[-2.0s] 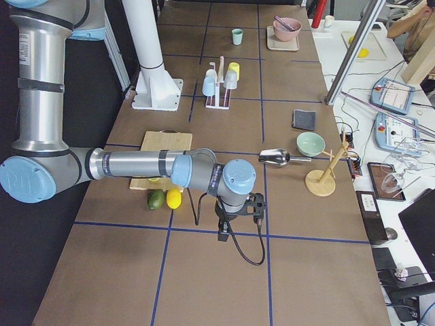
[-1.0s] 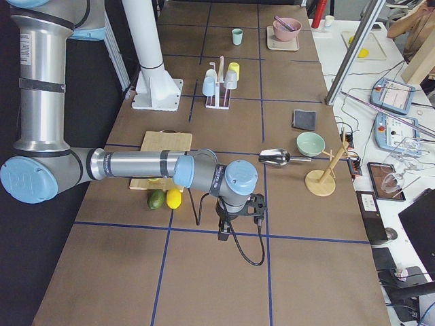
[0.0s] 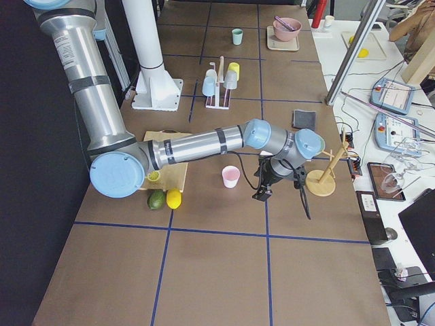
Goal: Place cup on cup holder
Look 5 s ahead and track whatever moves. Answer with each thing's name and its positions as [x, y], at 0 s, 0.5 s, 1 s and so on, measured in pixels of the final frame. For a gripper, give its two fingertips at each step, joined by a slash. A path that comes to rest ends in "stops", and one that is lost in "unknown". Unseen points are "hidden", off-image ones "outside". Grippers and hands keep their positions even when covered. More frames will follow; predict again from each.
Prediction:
pink cup: [231, 177] [231, 177] [231, 177] [231, 177] [231, 177] [231, 177] [231, 177] [231, 178] [233, 175] [237, 171] [241, 167]
robot's left gripper: outside [248, 6]/[245, 12] [244, 20]/[241, 25] [242, 26]/[239, 32] [244, 29]/[241, 35] [244, 32]/[241, 38] [240, 36]/[237, 42] [237, 37]/[235, 43] [235, 38]/[232, 45] stops
robot's right gripper: [255, 177]/[254, 197] [271, 169]/[269, 188] [260, 164]/[260, 182] [246, 167]/[247, 184] [242, 169]/[243, 186] [241, 168]/[240, 185] [234, 170]/[233, 187] [229, 173]/[228, 190] [228, 174]/[228, 190] [228, 175]/[228, 187] [237, 170]/[237, 183]

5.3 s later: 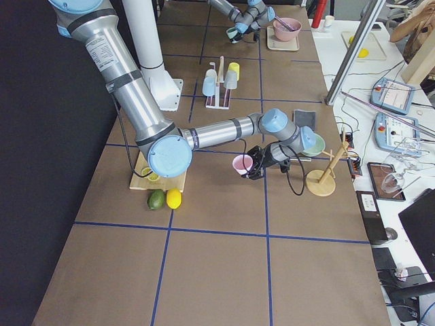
pink cup: [243, 164] [251, 153] [259, 142] [266, 133] [272, 127] [277, 117] [281, 107] [278, 88] [274, 69] [267, 66] [259, 67]
mint green cup: [233, 35] [239, 35] [245, 35] [251, 35] [256, 34] [253, 31] [250, 27] [230, 36] [211, 44] [208, 47] [211, 50]
robot's left gripper: [230, 37]/[229, 42] [232, 32]/[231, 37] [243, 35]/[241, 38] [251, 40]/[247, 43] [259, 41]/[253, 42] [261, 36]/[252, 37] [254, 35]/[244, 36] [239, 42]/[227, 44] [218, 46]/[206, 46] [210, 52]/[198, 52] [218, 49]/[206, 51]
robot's right gripper: [241, 163]/[242, 176] [248, 148]/[250, 160] [259, 136]/[265, 149] [266, 131]/[273, 143] [274, 121]/[283, 132] [279, 111]/[289, 121] [279, 100]/[291, 107] [276, 83]/[289, 88] [270, 61]/[282, 66] [262, 44]/[273, 51] [254, 50]/[265, 57]

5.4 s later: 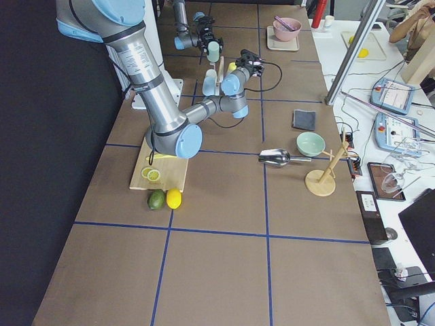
pink cup: [253, 69] [242, 73] [233, 78] [231, 80] stops
mint green cup: [213, 52] [214, 56] [214, 60] [212, 65] stops
robot's left gripper: [220, 54]/[209, 56] [220, 59]/[209, 61] [220, 60]/[209, 62] [222, 58]/[208, 60] [223, 55]/[208, 58] [231, 42]/[216, 46] [243, 37]/[229, 41] [257, 38]/[246, 43] [268, 34]/[258, 41] [267, 31]/[260, 37] [261, 19]/[256, 26]
robot's right gripper: [250, 59]/[261, 64] [238, 60]/[249, 65] [230, 64]/[241, 68] [226, 66]/[237, 71] [222, 67]/[233, 72] [219, 68]/[234, 74] [227, 67]/[242, 73] [241, 66]/[257, 72] [259, 67]/[274, 76] [269, 77]/[282, 87] [273, 93]/[284, 105]

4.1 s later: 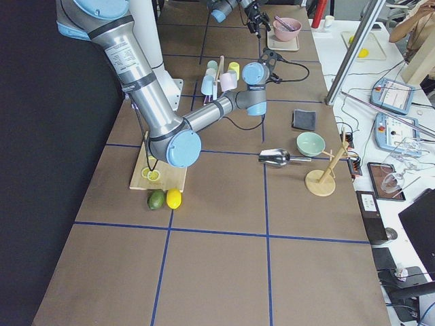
robot's left gripper: [269, 33]/[260, 40] [266, 29]/[260, 36] [259, 15]/[253, 23] [251, 5]/[248, 11] outside outside outside outside stops
robot's right gripper: [262, 69]/[277, 78] [271, 80]/[283, 91] [272, 98]/[283, 110] [267, 111]/[278, 124] [268, 125]/[278, 139] [270, 145]/[275, 163] [261, 171]/[264, 191] [250, 199]/[252, 222] [239, 220]/[239, 244] [235, 227]/[234, 253] [233, 228]/[232, 254]

